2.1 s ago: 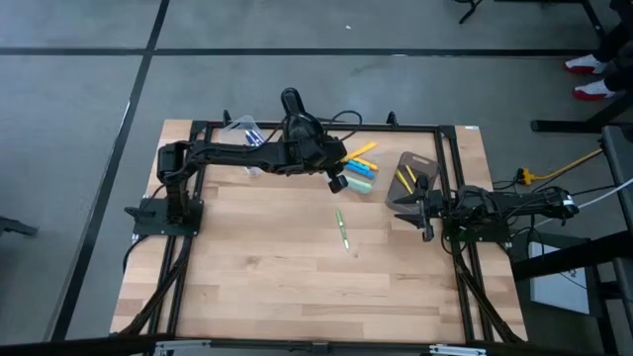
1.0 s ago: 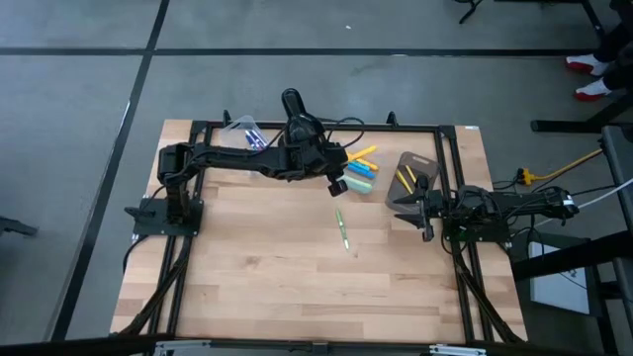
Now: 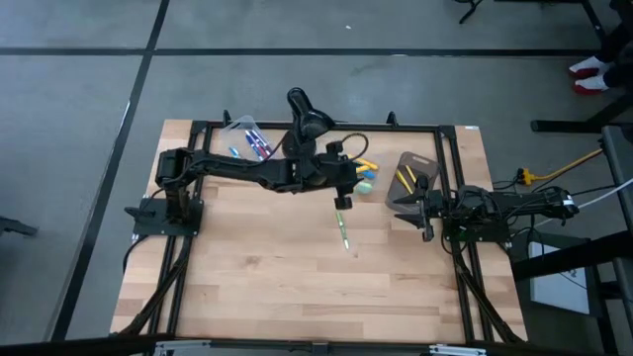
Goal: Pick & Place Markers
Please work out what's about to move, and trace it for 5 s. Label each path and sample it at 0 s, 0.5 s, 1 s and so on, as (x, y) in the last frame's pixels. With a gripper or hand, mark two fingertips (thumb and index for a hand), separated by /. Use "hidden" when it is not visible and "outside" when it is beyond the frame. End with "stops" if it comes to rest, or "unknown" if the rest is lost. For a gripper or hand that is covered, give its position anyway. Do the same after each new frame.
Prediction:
green pen: (342, 229) (342, 229) (342, 229) (342, 229) (342, 229) (342, 229) (342, 229) (342, 229) (341, 231) (338, 239) (337, 244)
robot's left gripper: (361, 164)/(363, 175) (362, 186)/(362, 198) (350, 202)/(347, 212) (343, 208)/(340, 218) (333, 214)/(329, 223) (339, 218)/(334, 226) (344, 221)/(338, 228) (343, 220)/(336, 226) (340, 228)/(335, 233) (331, 239)/(329, 241) (331, 243)/(330, 244)

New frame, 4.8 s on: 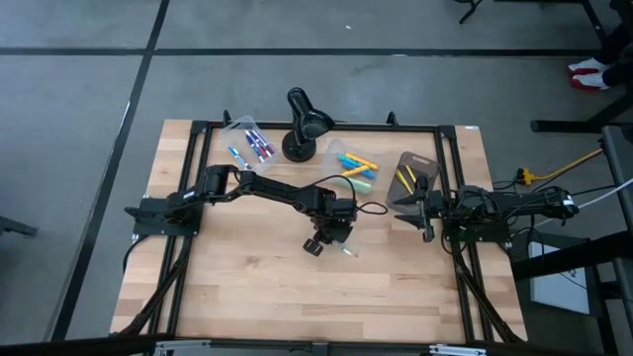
green pen: (337, 244) (336, 243) (331, 239) (330, 239) (324, 234) hidden hidden hidden hidden hidden hidden
robot's left gripper: (329, 244)/(328, 246) (332, 242)/(331, 244) (329, 236)/(328, 238) (328, 239)/(328, 241) (323, 232)/(322, 234) (308, 221)/(307, 223) (298, 217)/(298, 219) (284, 196)/(285, 199) (266, 180)/(268, 182) (260, 163)/(261, 165) (252, 151)/(253, 152)

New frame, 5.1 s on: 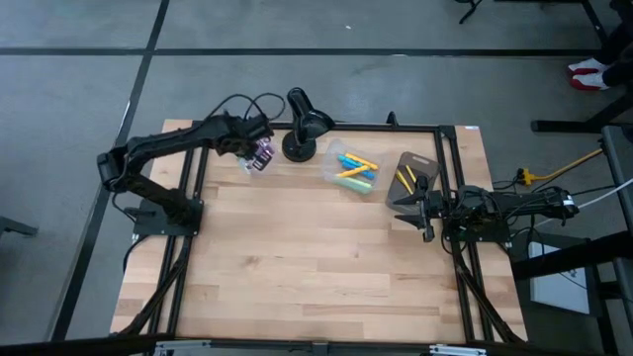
human hand: outside outside (188, 354)/(181, 345) (199, 346)/(195, 335) (209, 338)/(207, 325) (207, 348)/(202, 338) outside outside outside outside outside
robot's left gripper: (249, 148)/(251, 149) (241, 137)/(242, 140) (238, 132)/(237, 135) (242, 139)/(240, 141) (244, 139)/(240, 143) (250, 146)/(248, 150) (267, 156)/(267, 156) (308, 213)/(307, 213) (298, 229)/(298, 229) (267, 214)/(267, 214) (258, 201)/(258, 201)

